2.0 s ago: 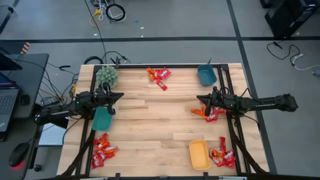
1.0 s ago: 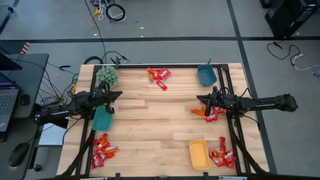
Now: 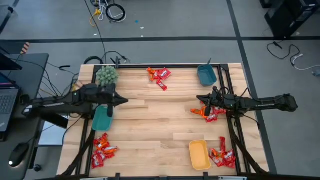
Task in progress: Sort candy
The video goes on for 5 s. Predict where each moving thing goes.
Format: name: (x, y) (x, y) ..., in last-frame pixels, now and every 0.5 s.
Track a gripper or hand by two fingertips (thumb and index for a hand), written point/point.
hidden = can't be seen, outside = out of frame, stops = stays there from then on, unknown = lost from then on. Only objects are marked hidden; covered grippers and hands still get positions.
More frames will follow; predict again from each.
teal rectangular tray: (102, 118) (102, 118) (102, 118) (104, 120) (119, 118) (130, 114) (141, 106) (147, 102) stops
robot's left gripper: (129, 101)/(129, 101) (121, 108)/(121, 108) (110, 115)/(110, 115) (113, 119)/(113, 119) (130, 115)/(130, 115) (142, 108)/(143, 108) (154, 96)/(154, 96) (157, 95)/(157, 95) (151, 86)/(151, 86) (144, 91)/(144, 91) (152, 86)/(152, 86)

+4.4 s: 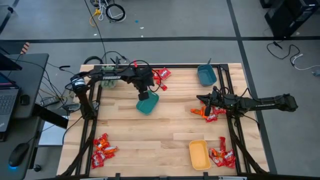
red wrapped candy bar: (162, 85) (162, 85) (162, 85) (162, 85) (162, 85) (162, 85) (162, 85) (160, 86) (157, 86) (151, 89) (146, 97)
robot's left gripper: (146, 90)/(146, 90) (148, 86)/(148, 86) (149, 93)/(149, 93) (144, 92)/(144, 92) (149, 85)/(149, 85) (146, 87)/(146, 87) (146, 87)/(146, 87) (146, 88)/(146, 88) (146, 87)/(146, 87) (146, 81)/(146, 81) (146, 81)/(146, 81)
robot's right gripper: (197, 97)/(197, 97) (197, 95)/(197, 95) (196, 94)/(196, 94) (191, 94)/(192, 93) (174, 90)/(176, 86) (162, 88)/(167, 83) (162, 89)/(167, 83) (163, 88)/(166, 85) (162, 90)/(162, 90) (154, 95)/(154, 94) (149, 100)/(150, 100)

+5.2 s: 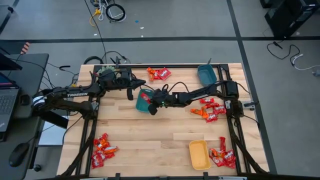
robot's left gripper: (146, 81)/(146, 81) (146, 82)/(146, 82) (146, 82)/(146, 82) (146, 83)/(146, 83) (146, 83)/(146, 83) (146, 85)/(146, 85) (146, 84)/(146, 84) (148, 80)/(148, 80) (155, 78)/(155, 79) (156, 77)/(156, 80) (155, 75)/(156, 79)
robot's right gripper: (149, 101)/(150, 101) (148, 103)/(150, 101) (155, 89)/(158, 84) (158, 81)/(160, 76) (156, 82)/(157, 77) (157, 83)/(157, 81) (161, 80)/(161, 78) (169, 85)/(169, 85) (174, 92)/(174, 92) stops

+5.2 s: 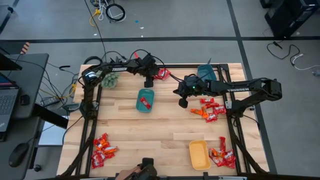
red wrapped candy bar: (146, 102) (145, 103) (145, 103) (145, 103) (144, 103) (143, 102) (144, 100) (145, 96) (146, 94) stops
hand on the left: (136, 174)/(140, 168) (136, 175)/(140, 168) (137, 175)/(140, 169) (137, 176)/(141, 170) (138, 176)/(141, 170) (138, 176)/(142, 170) (139, 177)/(142, 171) (139, 178)/(142, 173) (140, 179)/(142, 174) (142, 178)/(143, 173) (142, 177)/(143, 171)

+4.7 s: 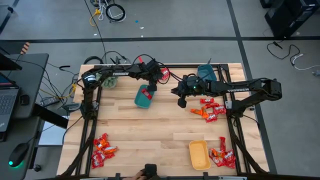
teal rectangular tray: (145, 96) (145, 96) (145, 96) (144, 97) (144, 98) (143, 100) (143, 101) (142, 103) (141, 106) stops
red wrapped candy bar: (146, 94) (146, 94) (146, 94) (146, 94) (146, 96) (145, 98) (145, 98) (144, 100) (143, 103) stops
red wrapped candy bar: hidden (157, 75) (156, 76) (156, 76) (156, 76) (159, 78) (160, 78) (161, 81) (162, 85) stops
hand on the left: (143, 177)/(143, 172) (141, 177)/(142, 170) (126, 175)/(131, 169) (131, 174)/(137, 167) (134, 174)/(140, 167) (138, 176)/(144, 169) (138, 175)/(143, 169) (141, 178)/(145, 174) outside outside outside
robot's left gripper: (157, 76)/(157, 80) (157, 75)/(158, 79) (152, 70)/(153, 73) (153, 71)/(153, 71) (154, 74)/(154, 74) (157, 78)/(157, 78) (157, 75)/(157, 75) (158, 82)/(158, 82) (159, 81)/(159, 81) (154, 79)/(154, 79) (145, 83)/(145, 83)
robot's right gripper: (171, 92)/(171, 91) (171, 92)/(171, 91) (170, 90)/(171, 89) (170, 89)/(170, 89) (170, 89)/(170, 89) (171, 89)/(171, 89) (171, 90)/(171, 90) (172, 91)/(172, 91) (173, 93)/(174, 91) (167, 94)/(168, 91) (163, 92)/(164, 89)

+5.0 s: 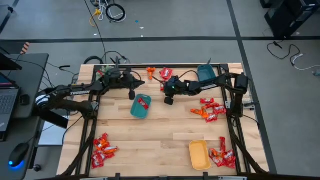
red wrapped candy bar: (162, 85) (162, 85) (164, 89) (164, 95) (165, 96) (165, 96) (165, 95) (165, 95) (165, 93) hidden hidden
robot's right gripper: (163, 92)/(164, 89) (165, 91)/(165, 90) (166, 93)/(166, 93) (164, 102)/(164, 102) (162, 102)/(163, 98) (163, 102)/(164, 99) (163, 97)/(163, 97) (162, 100)/(162, 99) (164, 98)/(165, 96) (164, 97)/(164, 97) (161, 96)/(161, 96)

